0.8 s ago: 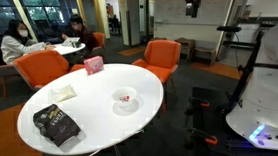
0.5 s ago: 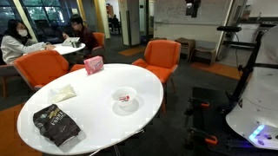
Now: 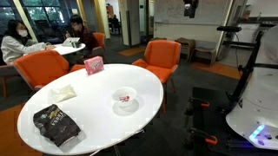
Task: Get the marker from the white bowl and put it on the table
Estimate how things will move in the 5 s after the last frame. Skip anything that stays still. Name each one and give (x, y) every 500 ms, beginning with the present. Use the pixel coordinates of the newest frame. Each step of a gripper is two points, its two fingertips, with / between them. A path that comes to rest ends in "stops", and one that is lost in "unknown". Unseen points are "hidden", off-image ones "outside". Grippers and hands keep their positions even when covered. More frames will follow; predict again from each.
gripper: (190, 18)/(186, 16) (160, 28)/(159, 29) (142, 43)/(147, 47) (135, 50)/(145, 55) (135, 51)/(145, 56) (128, 69)/(140, 71) (119, 82)/(130, 83) (120, 88)/(128, 88) (119, 93)/(127, 93) (119, 95)/(127, 95) (118, 98)/(127, 98)

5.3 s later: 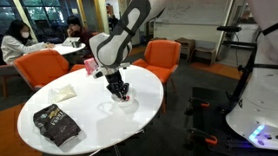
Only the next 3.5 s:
marker with red cap: (123, 98) (123, 97) (121, 87) (123, 72) (126, 73) (126, 77) (126, 81) (126, 85)
gripper: (120, 99)/(125, 99) (121, 99)/(123, 99) (118, 88)/(121, 88) (121, 72)/(122, 73) (124, 72)/(125, 73) (125, 78)/(125, 79) (120, 74)/(122, 78) (112, 67)/(116, 71)

